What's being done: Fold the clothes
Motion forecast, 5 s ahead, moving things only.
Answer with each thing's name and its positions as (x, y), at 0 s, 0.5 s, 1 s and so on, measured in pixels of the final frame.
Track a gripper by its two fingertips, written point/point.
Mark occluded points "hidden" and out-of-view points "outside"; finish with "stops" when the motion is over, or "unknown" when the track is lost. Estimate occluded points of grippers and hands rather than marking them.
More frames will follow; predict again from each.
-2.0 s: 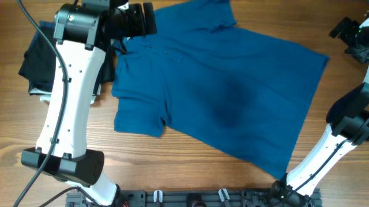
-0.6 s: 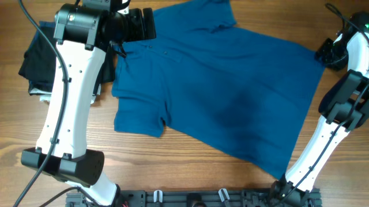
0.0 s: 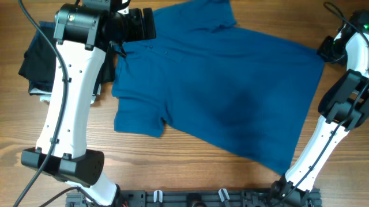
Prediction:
blue polo shirt: (221, 81) (229, 74) (232, 73) (233, 73) (233, 73) (233, 73) (233, 73) (234, 74) (243, 81) stops
robot's left gripper: (116, 30)/(150, 26) (116, 30)/(150, 26) (116, 30)/(150, 26) (116, 30)/(150, 26) (116, 30)/(150, 26) (117, 30)/(151, 26) (117, 30)/(151, 26) (117, 30)/(151, 26) (117, 30)/(151, 26) (117, 28)/(151, 24) (119, 50)/(150, 42)
robot's right gripper: (324, 56)/(324, 56) (336, 34)/(337, 34) (335, 21)/(358, 33) (356, 29)/outside (355, 68)/outside (318, 119)/(327, 137) (314, 136)/(322, 155) (321, 148)/(321, 149) (332, 156)/(333, 162) (332, 147)/(336, 170) (331, 154)/(332, 161)

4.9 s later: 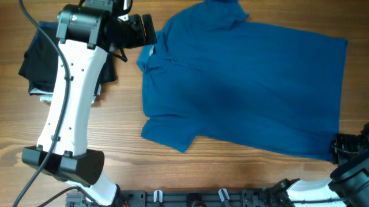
blue polo shirt: (243, 81) (243, 81) (243, 81) (243, 81) (243, 81) (243, 81) (245, 72) (246, 67) (247, 63) stops
robot's left gripper: (117, 41)/(150, 34) (132, 100)/(157, 92) (138, 131)/(157, 127) (140, 134)/(153, 132) (147, 142)/(147, 142) (147, 129)/(147, 129) (153, 84)/(153, 84) (158, 63)/(158, 63) (166, 57)/(166, 57) (172, 51)/(172, 51) (172, 49)/(172, 49)
robot's right gripper: (331, 153)/(332, 162) (331, 154)/(332, 161) (331, 153)/(332, 161) (331, 153)/(332, 161) (330, 156)/(330, 157) (327, 143)/(328, 144) (345, 126)/(345, 127) (350, 110)/(350, 110) (343, 102)/(343, 102) (338, 99)/(339, 101) (337, 96)/(338, 97)

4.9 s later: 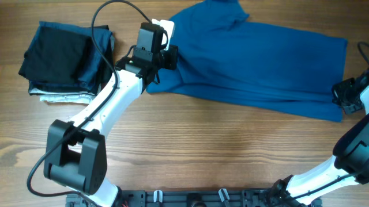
robot's left gripper: (171, 49)/(171, 49) (171, 52)/(171, 52) (165, 52)/(165, 52) (149, 46)/(170, 46) (153, 63)/(153, 63) (154, 72)/(154, 72) (155, 78)/(155, 77) stops
robot's right gripper: (338, 98)/(338, 99) (334, 90)/(336, 92) (338, 90)/(340, 93) (338, 70)/(355, 89) (324, 86)/(324, 86) (316, 98)/(316, 98) (313, 100)/(313, 100) (313, 95)/(313, 95) (313, 84)/(313, 85) (314, 71)/(320, 78) (326, 103)/(326, 104)

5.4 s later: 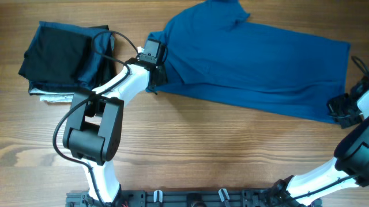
robot's left gripper: (155, 79)/(155, 79) (152, 78)/(152, 78) (142, 73)/(142, 73) (149, 73)/(149, 73) (153, 77)/(153, 77) (153, 77)/(153, 77) (153, 77)/(153, 77) (153, 77)/(153, 77) (153, 77)/(153, 77) (153, 77)/(153, 77) (151, 70)/(151, 70)
robot's right gripper: (335, 118)/(335, 118) (329, 81)/(329, 81) (234, 66)/(234, 66) (220, 87)/(220, 87) (216, 91)/(216, 91) (216, 89)/(216, 89) (220, 87)/(220, 87) (219, 93)/(219, 93) (217, 91)/(218, 91) (221, 81)/(223, 80) (219, 93)/(224, 92)

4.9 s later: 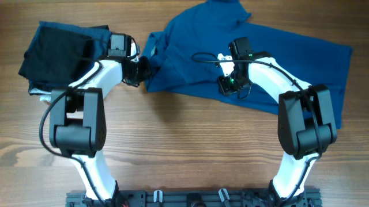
robot's left gripper: (151, 73)/(151, 73) (169, 77)/(169, 77) (169, 81)/(169, 81) stops
robot's right gripper: (220, 92)/(224, 91) (217, 95)/(223, 93) (216, 91)/(220, 90) (215, 87)/(216, 87) (214, 84)/(215, 84) (216, 78)/(216, 78) (217, 64)/(217, 64) (221, 83)/(221, 82) (217, 79)/(217, 79) (221, 63)/(226, 62) (298, 85)/(303, 87)

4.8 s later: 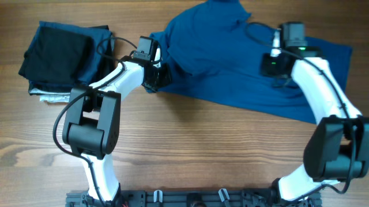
blue polo shirt: (250, 64) (250, 64) (250, 64) (250, 64) (250, 64) (250, 65) (248, 68) (246, 72) (246, 72) (246, 72) (234, 74)
robot's left gripper: (169, 81)/(169, 81) (169, 81)/(169, 81) (168, 81)/(168, 81) (138, 63)/(149, 59) (136, 78)/(148, 74) (142, 85)/(151, 81) (149, 102)/(149, 102) (148, 99)/(159, 96) (157, 39)/(169, 39) (153, 56)/(162, 56) (142, 65)/(149, 64)
robot's right gripper: (268, 70)/(274, 71) (308, 109)/(311, 112) (327, 121)/(331, 127) (333, 111)/(343, 128) (328, 117)/(338, 133) (328, 118)/(336, 131) (334, 124)/(337, 130) (353, 102)/(367, 128) (343, 89)/(357, 114) (345, 87)/(359, 112) (346, 86)/(359, 111)

